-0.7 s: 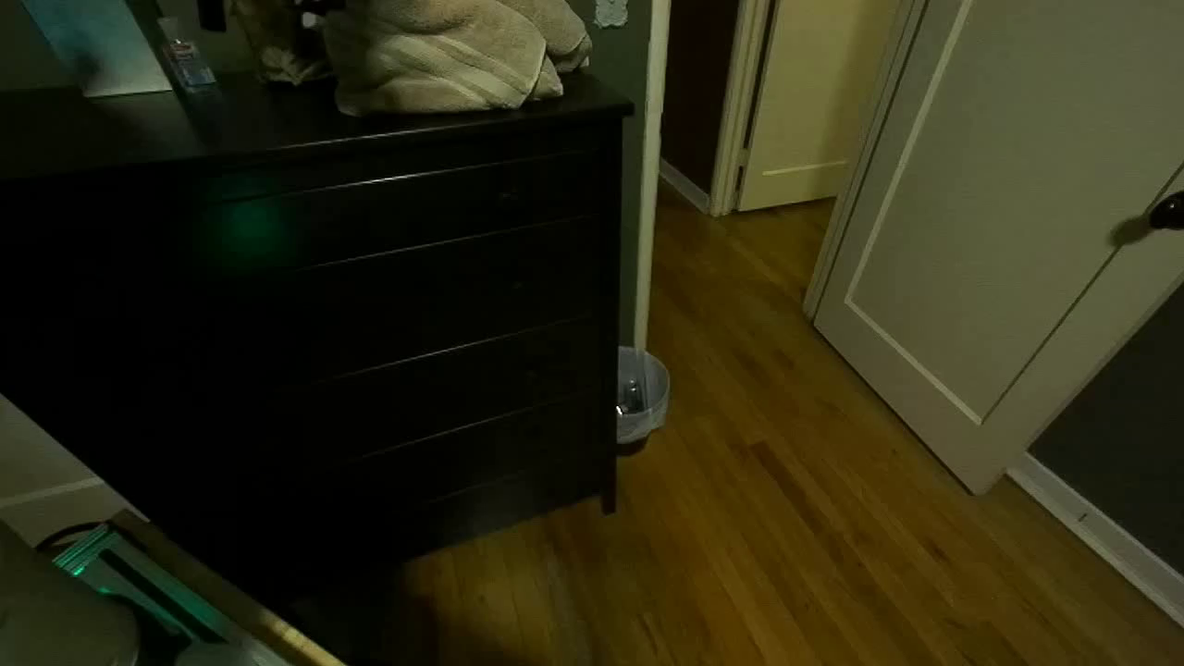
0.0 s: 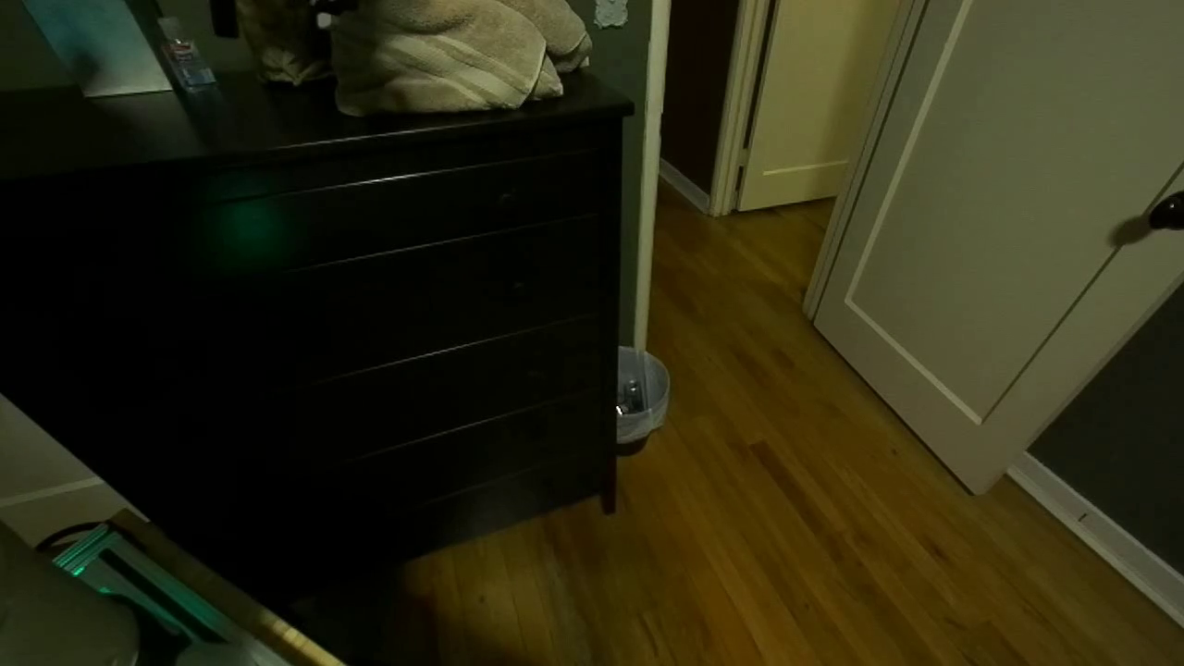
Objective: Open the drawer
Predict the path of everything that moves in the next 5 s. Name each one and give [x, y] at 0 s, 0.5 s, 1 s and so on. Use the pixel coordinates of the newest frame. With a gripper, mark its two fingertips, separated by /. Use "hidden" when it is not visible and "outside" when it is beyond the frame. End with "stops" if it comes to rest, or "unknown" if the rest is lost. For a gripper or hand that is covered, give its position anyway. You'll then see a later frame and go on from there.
gripper: [324, 59]/[236, 41] [450, 84]/[356, 83] [545, 157]/[467, 172] [551, 166]/[473, 181] [569, 207]/[495, 216] [581, 280]/[515, 293] [580, 305]/[516, 320] [575, 303]/[512, 318] [556, 296]/[497, 314] [541, 279]/[488, 299] [542, 280]/[495, 303]

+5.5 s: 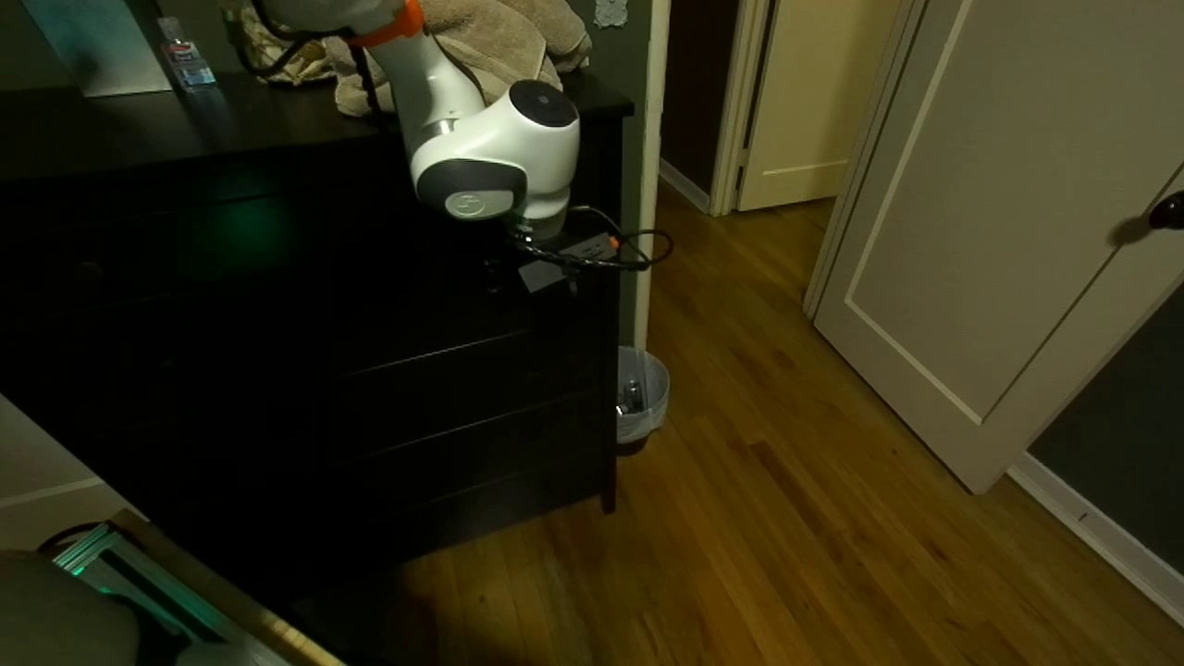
black dresser drawer: [322, 313] [322, 313] [322, 313] [322, 313] [322, 313] [322, 314] [320, 327] [315, 366] stops
gripper: [547, 273]/[502, 294] [547, 291]/[508, 304] [540, 289]/[510, 300] [536, 283]/[510, 293] [527, 287]/[512, 293] [527, 288]/[512, 293] [537, 307]/[520, 312] [561, 365]/[542, 371] [564, 367]/[542, 373] [585, 352]/[527, 368] [514, 293]/[449, 312]

